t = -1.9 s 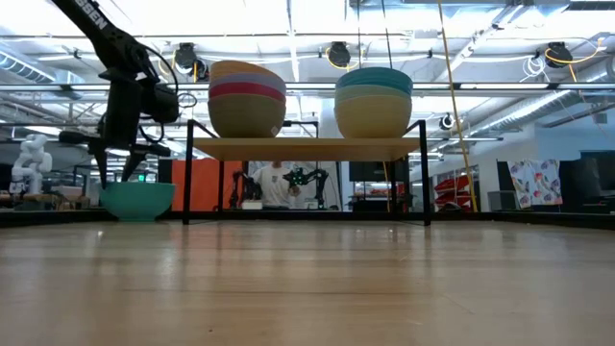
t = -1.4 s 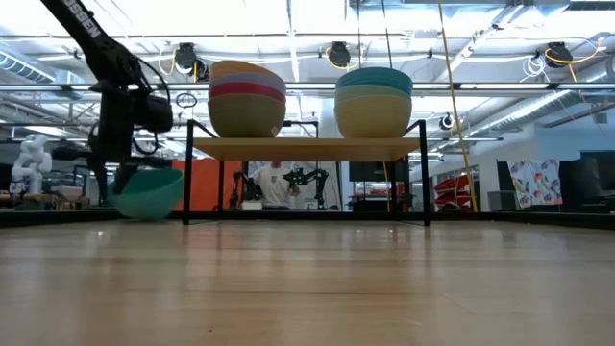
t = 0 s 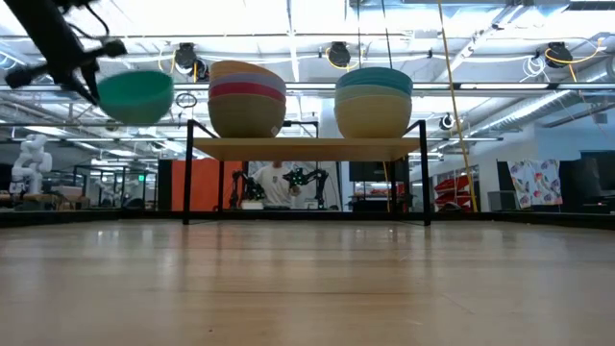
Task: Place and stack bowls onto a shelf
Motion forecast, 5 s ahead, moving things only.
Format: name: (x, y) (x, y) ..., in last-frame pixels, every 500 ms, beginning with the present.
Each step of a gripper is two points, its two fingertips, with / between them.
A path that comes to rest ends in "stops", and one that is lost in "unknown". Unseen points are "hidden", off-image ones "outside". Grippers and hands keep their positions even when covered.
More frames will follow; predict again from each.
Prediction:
green bowl: (135, 97) (125, 36) hidden hidden hidden (326, 2) (341, 7) (362, 13) (363, 12) (365, 11) (368, 9)
robot's left gripper: (100, 105)/(101, 105) (95, 14)/(96, 13) outside outside outside outside outside (331, 13)/(332, 13) (331, 13)/(332, 12) (334, 9)/(335, 9) (340, 1)/(341, 1)
robot's right gripper: (428, 2)/outside (428, 2)/(428, 0) (430, 0)/outside outside outside outside outside outside outside (393, 2)/(398, 3) (396, 4)/(402, 5)

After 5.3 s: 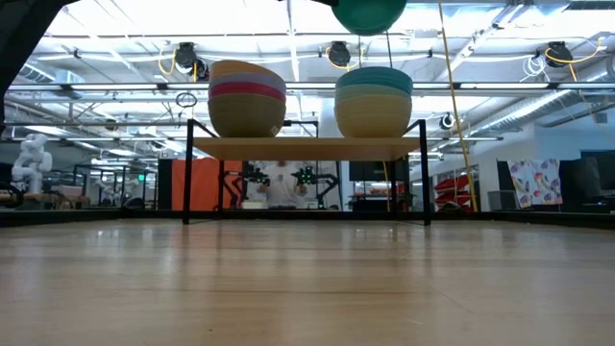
green bowl: (369, 8) (374, 8) (383, 12) (383, 8) (384, 7) (387, 5) (389, 6) (376, 28) (374, 58) (375, 80) (374, 87)
robot's left gripper: (341, 1)/(342, 1) outside (349, 0)/outside outside outside outside outside outside stops
robot's right gripper: (397, 4)/(402, 5) (400, 5)/(401, 5) (402, 7)/(402, 7) (401, 6)/(402, 6) (402, 7)/(402, 7) outside outside (387, 33)/(387, 33) (385, 69)/(385, 69) (382, 94)/(382, 94) (381, 98)/(382, 99)

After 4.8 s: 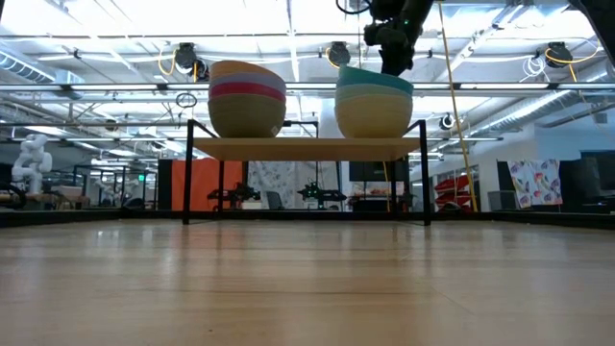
robot's left gripper: outside outside outside outside outside outside outside (213, 25)/(224, 29) (212, 40)/(221, 45) (208, 31)/(208, 31) (171, 61)/(172, 61)
robot's right gripper: (381, 98)/(381, 98) (379, 97)/(380, 98) (377, 63)/(377, 64) (370, 50)/(370, 51) (359, 75)/(359, 75) (355, 88)/(355, 88) (381, 36)/(381, 36) (417, 54)/(417, 54) (425, 75)/(425, 75) (437, 72)/(437, 72) (436, 82)/(436, 82)

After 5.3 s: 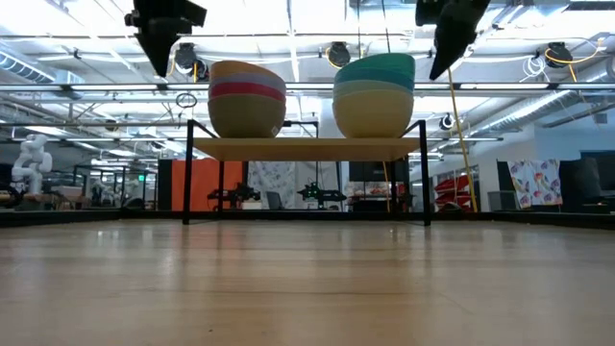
green bowl: (376, 81) (375, 81) (371, 81) (365, 82) stops
robot's left gripper: (163, 78)/(163, 78) (173, 84)/(173, 84) (181, 97)/(181, 97) (201, 105)/(201, 105) (199, 105)/(199, 105) (178, 75)/(178, 75) (145, 38)/(145, 38) (98, 16)/(98, 16) outside outside outside
robot's right gripper: (428, 89)/(428, 89) (422, 94)/(422, 94) (409, 96)/(409, 96) (401, 95)/(401, 95) (405, 97)/(405, 97) (423, 73)/(423, 73) (470, 44)/(470, 44) (510, 14)/(510, 14) outside outside (549, 22)/(549, 22)

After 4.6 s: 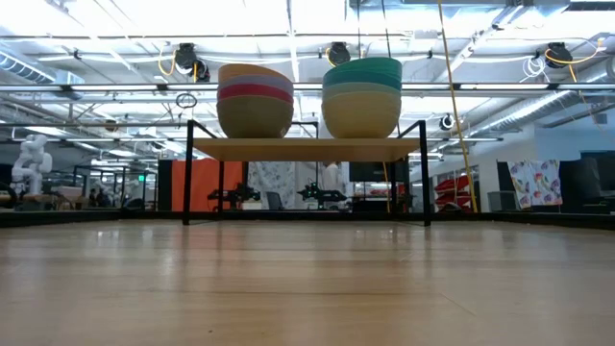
robot's left gripper: outside outside outside (65, 35)/(65, 35) (112, 33)/(112, 33) (143, 73)/(143, 72) (156, 117)/(156, 116) (160, 120)/(161, 120) stops
robot's right gripper: outside (541, 24)/(541, 24) (494, 53)/(494, 53) (474, 90)/(474, 90) (464, 96)/(464, 96) (460, 119)/(460, 119) (460, 123)/(460, 123) (458, 135)/(458, 135) (458, 146)/(458, 146) stops

